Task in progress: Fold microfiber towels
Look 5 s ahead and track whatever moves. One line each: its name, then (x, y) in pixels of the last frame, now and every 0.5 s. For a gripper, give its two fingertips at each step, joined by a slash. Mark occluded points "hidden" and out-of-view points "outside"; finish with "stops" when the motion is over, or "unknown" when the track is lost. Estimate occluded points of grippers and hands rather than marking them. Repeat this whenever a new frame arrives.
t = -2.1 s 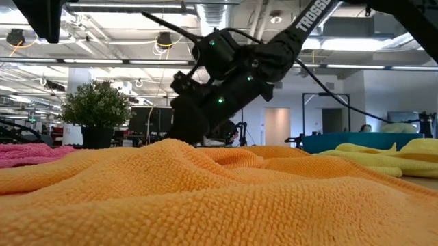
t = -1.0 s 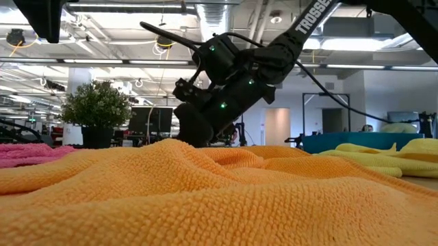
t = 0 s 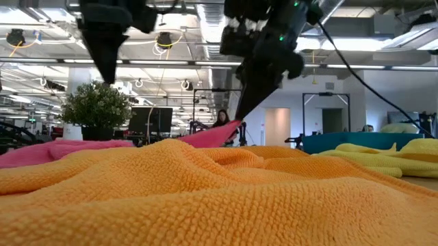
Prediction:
pink microfiber towel: (120, 150) (137, 148) (137, 147) (137, 147) (137, 147) (137, 147) (138, 147) (145, 145) (169, 134) (192, 124) (200, 112)
robot's left gripper: (110, 84)/(111, 85) (153, 100)/(150, 96) (162, 135)/(157, 131) (167, 154)/(162, 153) (167, 154)/(160, 152) (162, 159)/(155, 158) (151, 161)/(144, 160) (143, 161)/(141, 160) (139, 147)/(139, 147) (151, 98)/(151, 98) (162, 62)/(162, 62)
robot's right gripper: (239, 118)/(238, 118) (250, 110)/(250, 110) (247, 107)/(247, 107) (246, 107)/(246, 107) (246, 108)/(246, 108) (246, 108)/(246, 108) (246, 110)/(246, 110) (246, 111)/(245, 111) (260, 106)/(260, 106) (264, 90)/(264, 90) (264, 72)/(264, 72)

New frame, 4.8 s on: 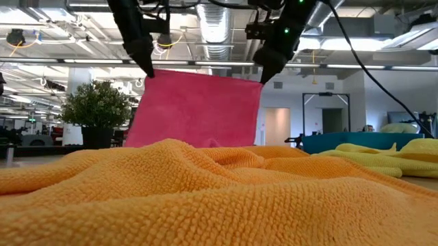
pink microfiber towel: (196, 115) (205, 108) (204, 110) (188, 124) (174, 135) (173, 136) (183, 138) (193, 143) (183, 148) hidden hidden
robot's left gripper: (152, 77)/(152, 77) (173, 51)/(173, 51) (156, 66)/(156, 66) (129, 90)/(129, 90) (99, 107)/(99, 107) (115, 110)/(115, 110) (129, 113)/(129, 113) (138, 132)/(138, 132) (142, 130)/(143, 132) (141, 131)/(139, 133) (126, 144)/(120, 149)
robot's right gripper: (263, 83)/(263, 83) (271, 60)/(271, 60) (276, 72)/(276, 72) (279, 94)/(279, 93) (276, 140)/(276, 140) (268, 139)/(268, 139) (261, 134)/(261, 134) (262, 135)/(262, 135) (261, 142)/(263, 139) (262, 137)/(266, 131) (258, 130)/(260, 124)

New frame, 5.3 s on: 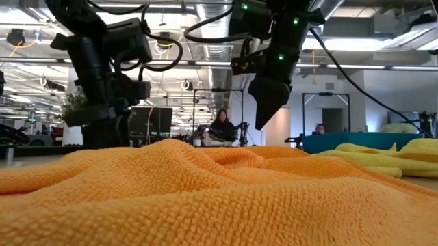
pink microfiber towel: hidden hidden (190, 153) (200, 149) (222, 144) (231, 142) (234, 145) (234, 152) stops
robot's left gripper: (127, 148)/(120, 154) (127, 151)/(122, 155) (140, 140)/(140, 140) (184, 135)/(184, 135) (232, 127)/(232, 127) (248, 120)/(248, 120) (251, 119)/(250, 120) (248, 116)/(245, 121) (205, 97)/(200, 96) (191, 66)/(186, 62) (189, 64)/(184, 60)
robot's right gripper: (258, 129)/(260, 124) (258, 127)/(260, 122) (263, 103)/(266, 100) (266, 85)/(270, 84) (278, 68)/(280, 68) (285, 66)/(287, 65) (285, 66)/(287, 65) (285, 66)/(288, 66) (267, 90)/(272, 94) (257, 130)/(265, 132) (255, 153)/(263, 155)

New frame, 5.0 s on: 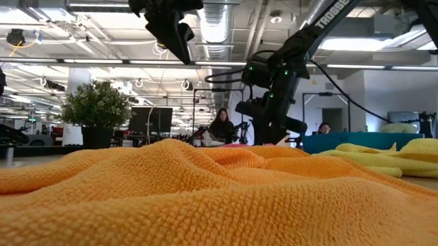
pink microfiber towel: (234, 152) (234, 152) (235, 152) (242, 152) (274, 144) (309, 137) (337, 133) (365, 129) (373, 130) (377, 132) (378, 133)
robot's left gripper: (189, 64)/(184, 60) (188, 64)/(183, 60) (188, 65)/(182, 61) (185, 66)/(180, 62) (185, 66)/(180, 62) (185, 66)/(180, 62) (185, 66)/(180, 62) (185, 66)/(180, 62) (185, 66)/(180, 62) (174, 77)/(169, 71) (127, 114)/(120, 107)
robot's right gripper: (255, 153)/(263, 155) (255, 155)/(263, 157) (254, 163)/(262, 165) (258, 159)/(259, 159) (275, 141)/(276, 140) (314, 114)/(315, 114) (347, 117)/(348, 116) (366, 120)/(366, 119) (364, 125)/(369, 120) (353, 112)/(362, 104) (310, 84)/(310, 86)

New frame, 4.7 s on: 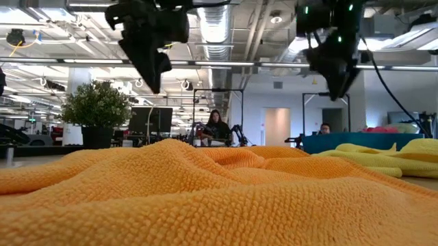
orange microfiber towel: (214, 198) (214, 198) (214, 198) (214, 198) (214, 198) (214, 198) (214, 198) (214, 198) (214, 198) (212, 197) (204, 191)
robot's left gripper: (157, 93)/(152, 87) (102, 121)/(89, 111) (72, 123)/(43, 108) (56, 173)/(24, 165) (40, 167)/outside (46, 167)/(7, 153) (52, 166)/(20, 156) (39, 162)/(37, 161) (51, 165)/(31, 158) (37, 188)/(24, 184) (59, 120)/(59, 120)
robot's right gripper: (333, 101)/(341, 97) (307, 83)/(306, 85) (319, 67)/(310, 75) (329, 28)/(312, 43) (328, 30)/(313, 44) (328, 30)/(313, 44) (328, 30)/(313, 44) (328, 30)/(313, 44) (328, 30)/(313, 44) (329, 31)/(314, 44) (299, 37)/(289, 47)

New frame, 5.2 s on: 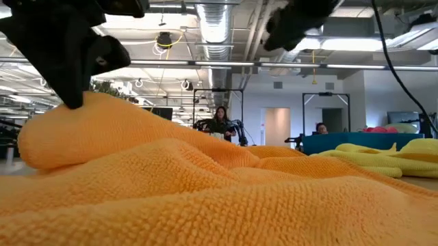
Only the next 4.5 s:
orange microfiber towel: (200, 188) (201, 189) (201, 189) (202, 189) (205, 185) (210, 150) (217, 110) (208, 91) (218, 95) (222, 105)
robot's left gripper: (78, 108)/(78, 108) (87, 109)/(87, 109) (85, 110)/(85, 110) (80, 112)/(80, 112) (88, 115)/(88, 115) (135, 67)/(135, 67) (160, 39)/(160, 39) (163, 24)/(163, 24) (144, 33)/(144, 33) (111, 49)/(111, 49)
robot's right gripper: (271, 44)/(264, 52) (220, 122)/(213, 122) (214, 150)/(206, 151) (230, 161)/(222, 162) (241, 141)/(241, 140) (248, 74)/(248, 74) (252, 52)/(252, 52) (259, 44)/(259, 44) (274, 44)/(274, 44) (296, 61)/(296, 62)

